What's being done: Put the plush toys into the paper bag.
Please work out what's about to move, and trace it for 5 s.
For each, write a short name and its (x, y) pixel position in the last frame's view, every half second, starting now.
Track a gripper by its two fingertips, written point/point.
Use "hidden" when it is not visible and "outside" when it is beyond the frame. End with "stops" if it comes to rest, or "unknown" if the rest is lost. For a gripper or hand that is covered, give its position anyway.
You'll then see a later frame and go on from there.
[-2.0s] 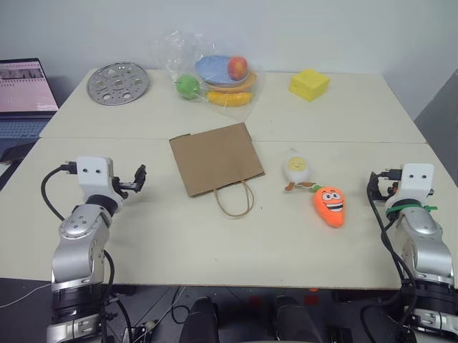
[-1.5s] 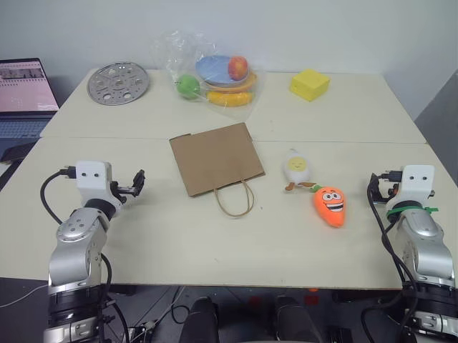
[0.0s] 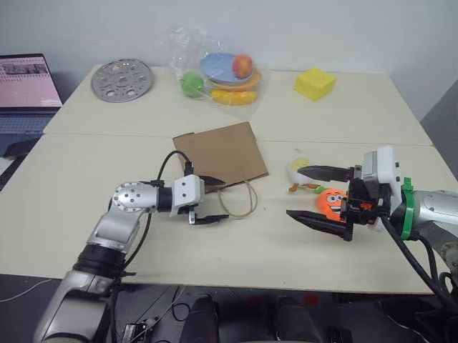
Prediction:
brown paper bag: (218, 160) (223, 155) (224, 155) (228, 151) (230, 151) (225, 150) (205, 133) (206, 136) (213, 150) (215, 162) (213, 149)
left gripper: (225, 183)/(229, 216) (235, 182)/(237, 207) (239, 191)/(240, 194) (237, 158)/(237, 162) (238, 134)/(239, 138) (225, 115)/(227, 118) (187, 58)/(189, 62) (195, 69)/(198, 72) (228, 104)/(230, 108) (217, 121)/(219, 125) (181, 77)/(183, 81)
right gripper: (286, 212)/(297, 171) (288, 206)/(303, 169) (288, 204)/(304, 167) (267, 180)/(285, 152) (240, 169)/(253, 160) (227, 165)/(239, 155) (228, 165)/(241, 156) (228, 159)/(241, 151) (223, 152)/(235, 144) (224, 169)/(236, 160) (229, 166)/(241, 157)

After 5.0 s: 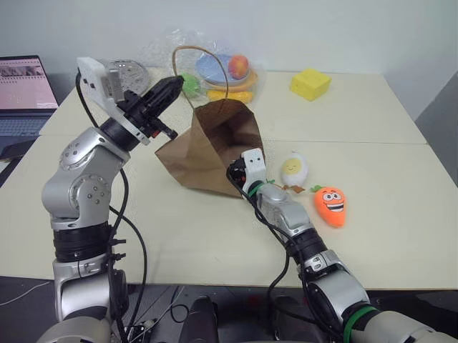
brown paper bag: (213, 149) (208, 146) (204, 143) (203, 142) (203, 142) (203, 142) (205, 142) (208, 144) stops
white egg plush toy: (293, 171) (291, 173) (292, 175) (292, 175) (291, 176) (303, 147) (240, 137) (211, 146) (204, 155) (200, 157) (200, 157)
left gripper: (181, 77)/(183, 81) (194, 97)/(196, 100) (189, 115)/(191, 119) (183, 113)/(185, 116) (182, 112)/(183, 116) (182, 112)/(183, 116) (186, 108)/(187, 111) (192, 106)/(194, 110) (194, 108)/(196, 111) (196, 109)/(198, 112) (196, 113)/(198, 116)
right gripper: (229, 166)/(241, 157) (209, 159)/(222, 149) (225, 126)/(253, 112) (269, 170)/(293, 154) (282, 177)/(296, 167) (299, 147)/(308, 139) (239, 134)/(245, 126) (206, 143)/(216, 132) (197, 144)/(220, 125) (235, 151)/(264, 131) (294, 198)/(324, 181)

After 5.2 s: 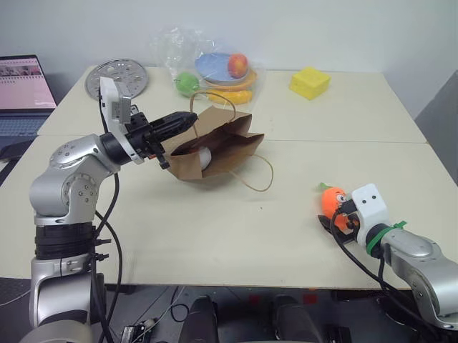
brown paper bag: (210, 144) (210, 144) (213, 146) (212, 147) (211, 147) (210, 147) (210, 149) (210, 149) (210, 147) (216, 147) (225, 151)
orange carrot plush toy: (335, 206) (321, 179) (267, 157) (245, 150) (233, 146) (223, 143) (220, 144) (220, 144) (221, 143) (224, 144) (226, 148)
left gripper: (196, 114)/(198, 118) (195, 116)/(197, 120) (200, 112)/(202, 115) (202, 112)/(204, 115) stops
right gripper: (318, 217)/(348, 202) (318, 189)/(334, 179) (268, 167)/(282, 157) (245, 157)/(260, 145) (231, 149)/(248, 135) (230, 153)/(248, 137) (265, 191)/(286, 176) (258, 187)/(275, 178) (265, 174)/(270, 171) (262, 142)/(265, 139) (245, 114)/(248, 111)

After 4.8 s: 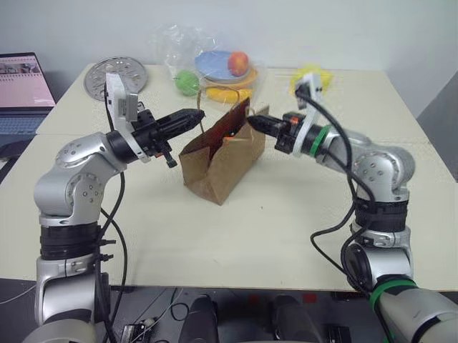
brown paper bag: (223, 151) (228, 152) (227, 152) (226, 152) (226, 152) (226, 152) (228, 152) (231, 152) (231, 150) (234, 148) (246, 165)
left gripper: (203, 111)/(205, 114) (205, 121)/(208, 125) (185, 129)/(204, 144) (180, 163)/(212, 184) (185, 158)/(218, 172) (192, 158)/(226, 169) (198, 156)/(232, 168) (205, 152)/(233, 161) (208, 147)/(222, 152) (207, 138)/(210, 143) (205, 136)/(208, 153)
right gripper: (247, 120)/(249, 117) (243, 106)/(245, 103) (251, 107)/(264, 99) (259, 107)/(280, 92) (253, 128)/(269, 100) (250, 146)/(262, 106) (252, 146)/(265, 107) (256, 146)/(270, 108) (258, 142)/(271, 103) (265, 135)/(278, 94) (282, 132)/(291, 92)

